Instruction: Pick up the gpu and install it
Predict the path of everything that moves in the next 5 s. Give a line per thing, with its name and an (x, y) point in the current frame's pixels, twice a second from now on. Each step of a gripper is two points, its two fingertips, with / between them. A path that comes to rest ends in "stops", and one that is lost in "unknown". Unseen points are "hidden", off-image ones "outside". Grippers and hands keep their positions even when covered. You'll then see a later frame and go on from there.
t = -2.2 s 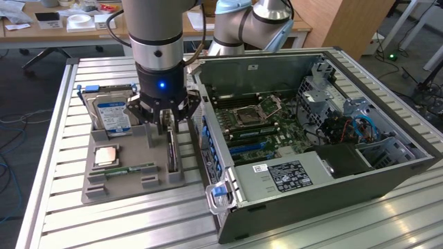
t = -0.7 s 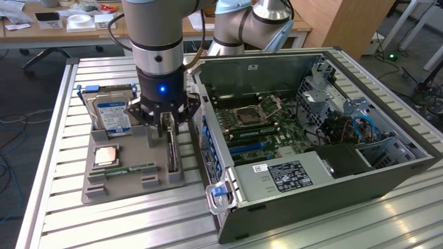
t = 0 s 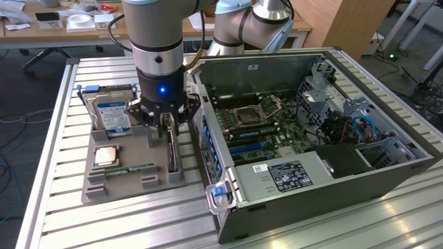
black two-finger gripper: (161, 138)/(177, 136) (161, 138)/(177, 136) (161, 139)/(177, 136) (161, 139)/(177, 137) (161, 140)/(177, 138) (161, 141)/(177, 139) (161, 141)/(178, 139) (162, 143)/(178, 140) (162, 144)/(178, 142) (162, 146)/(178, 144) (163, 148)/(178, 146)

